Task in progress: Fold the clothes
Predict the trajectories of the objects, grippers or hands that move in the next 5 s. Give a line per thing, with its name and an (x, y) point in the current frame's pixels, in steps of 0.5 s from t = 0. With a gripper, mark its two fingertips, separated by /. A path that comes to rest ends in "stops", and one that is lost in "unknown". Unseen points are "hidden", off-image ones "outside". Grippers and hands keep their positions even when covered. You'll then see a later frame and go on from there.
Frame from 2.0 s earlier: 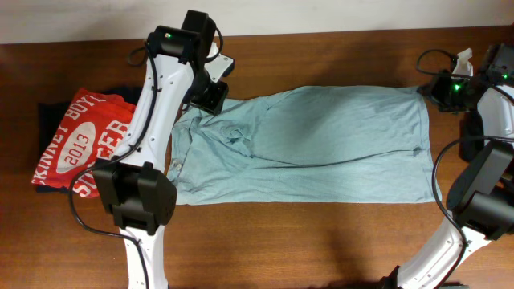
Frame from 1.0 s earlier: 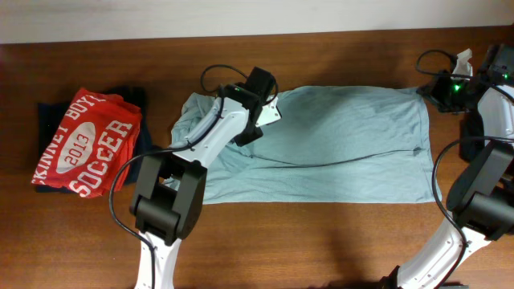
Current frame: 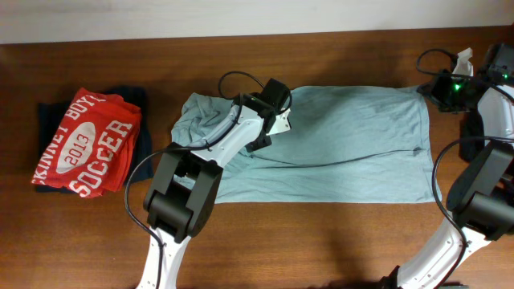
light blue shirt: (305, 148) (305, 148) (305, 149) (303, 152) (301, 154) (300, 155) (298, 157) stops
robot's left gripper: (247, 131)/(249, 136) (239, 127)/(239, 127) (231, 111)/(231, 111) (214, 111)/(214, 111) (211, 116)/(211, 116) (208, 129)/(208, 129) (210, 134)/(210, 134) (208, 135)/(209, 137) (203, 124)/(212, 144) (160, 68)/(191, 86) (142, 86)/(177, 90)
robot's right gripper: (419, 89)/(419, 89) (419, 89)/(419, 89) (419, 91)/(419, 91) (420, 97)/(420, 98) (430, 99)/(430, 99) (431, 108)/(432, 108) (432, 113)/(432, 114) (433, 120)/(434, 121) (432, 121)/(445, 127) (437, 87)/(452, 94) (427, 82)/(457, 93)

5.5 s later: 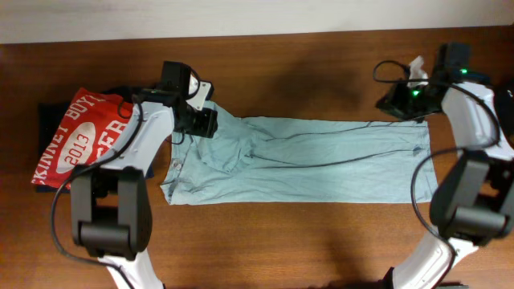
robot's right gripper: (375, 105)/(381, 109) (376, 125)/(390, 133) (382, 125)/(395, 134) (384, 129)/(389, 132) (374, 125)/(393, 138) (377, 124)/(389, 132) (379, 131)/(387, 137) (384, 135)/(384, 135) (389, 148)/(389, 148) (387, 148)/(403, 155) (419, 132)/(433, 141)

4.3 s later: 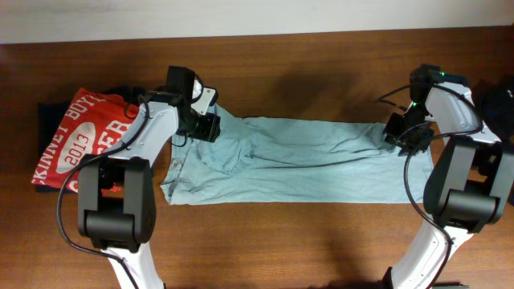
robot's left gripper: (199, 129)/(219, 133) (199, 129)/(219, 133) (199, 129)/(219, 133) (199, 129)/(219, 133) (199, 129)/(219, 133) (199, 129)/(219, 133) (199, 128)/(219, 132) (199, 127)/(219, 131) (199, 127)/(219, 131) (198, 128)/(218, 133) (186, 128)/(204, 133)
robot's right gripper: (387, 149)/(399, 155) (408, 132)/(423, 141) (415, 129)/(429, 139) (405, 128)/(419, 137) (412, 137)/(414, 138) (413, 148)/(414, 148) (428, 147)/(428, 147) (428, 151)/(440, 157) (423, 130)/(425, 131) (399, 141)/(400, 141) (412, 142)/(412, 142)

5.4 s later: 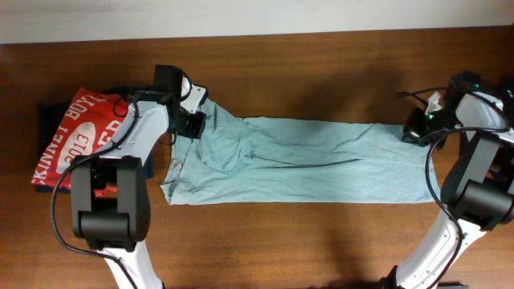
light blue shirt: (296, 158) (296, 158) (295, 158) (290, 156) (286, 154) stops
robot's left gripper: (197, 128)/(199, 129) (211, 119)/(211, 119) (215, 135)/(215, 135) (195, 131)/(195, 131) (185, 115)/(191, 116) (154, 106)/(166, 109) (140, 122)/(163, 125) (147, 127)/(176, 131) stops
robot's right gripper: (401, 139)/(402, 139) (394, 144)/(394, 144) (413, 151)/(413, 152) (422, 152)/(422, 152) (404, 122)/(407, 123) (416, 95)/(428, 99) (427, 106)/(468, 121) (397, 118)/(422, 133) (426, 122)/(450, 141) (410, 134)/(433, 150) (409, 137)/(430, 154)

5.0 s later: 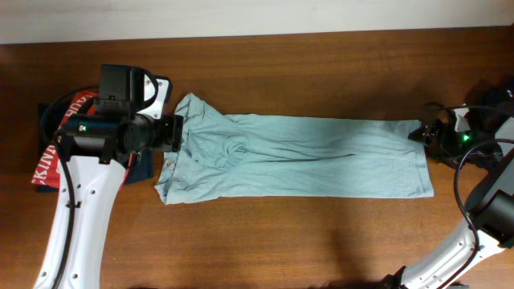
robot's right gripper: (409, 137)/(430, 154) (409, 138)/(429, 154) (405, 145)/(425, 155) (408, 144)/(429, 151) (413, 149)/(431, 155) (405, 148)/(422, 157) (405, 150)/(418, 160) (405, 154)/(414, 165) (421, 157)/(428, 174) (423, 159)/(430, 175) (403, 154)/(415, 166)

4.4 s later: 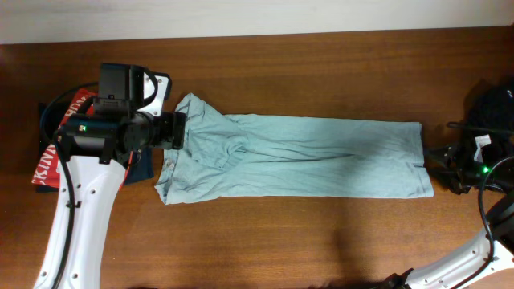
light blue shirt: (286, 154) (286, 154) (286, 154) (286, 155) (287, 156) (328, 158) (348, 156) (329, 155) (311, 156) (304, 159) (301, 158)
robot's left gripper: (143, 124)/(180, 128) (143, 123)/(181, 128) (143, 124)/(181, 128) (143, 124)/(181, 128) (143, 124)/(181, 128) (142, 124)/(180, 128) (123, 102)/(165, 105) (110, 96)/(154, 98) stops
robot's right gripper: (423, 156)/(430, 175) (412, 157)/(423, 171) (394, 154)/(406, 164) (402, 168)/(403, 170) (405, 167)/(405, 168) (455, 158)/(455, 158) (483, 116)/(483, 117) (390, 92)/(390, 92) (311, 107)/(311, 107) (279, 136)/(290, 132) (259, 143)/(294, 128)

